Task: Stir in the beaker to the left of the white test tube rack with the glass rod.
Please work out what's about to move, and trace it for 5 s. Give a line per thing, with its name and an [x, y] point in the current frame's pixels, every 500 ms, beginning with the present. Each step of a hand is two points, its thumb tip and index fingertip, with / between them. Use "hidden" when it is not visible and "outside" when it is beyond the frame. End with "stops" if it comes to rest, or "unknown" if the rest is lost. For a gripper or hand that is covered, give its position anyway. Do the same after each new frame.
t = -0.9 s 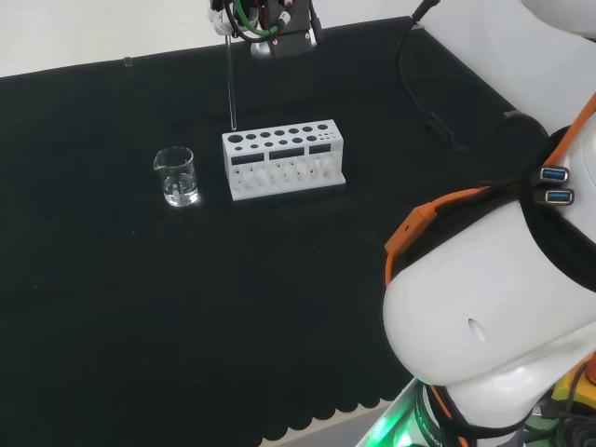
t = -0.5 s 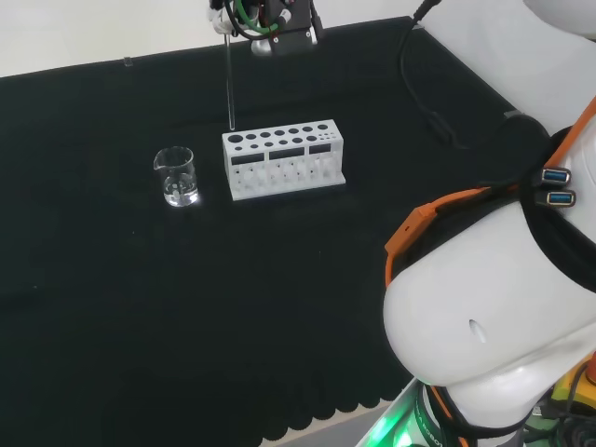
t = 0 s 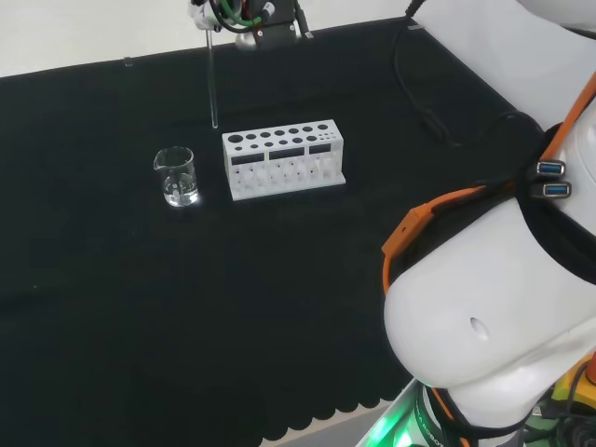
glass stirring rod: [210, 72] [179, 71] [168, 80] [163, 89] [164, 100] [168, 111] [167, 122] [170, 137] [170, 143] [170, 137] [168, 137]
five-fingered robot hand: [208, 25]/[200, 21] [174, 23]/[167, 20] [164, 32]/[156, 28] [158, 41]/[151, 36] [159, 53]/[152, 48] [163, 64]/[155, 60] [162, 77]/[155, 71] [165, 92]/[158, 86] [166, 99]/[158, 94] [166, 92]/[158, 88] [164, 93]/[156, 88]

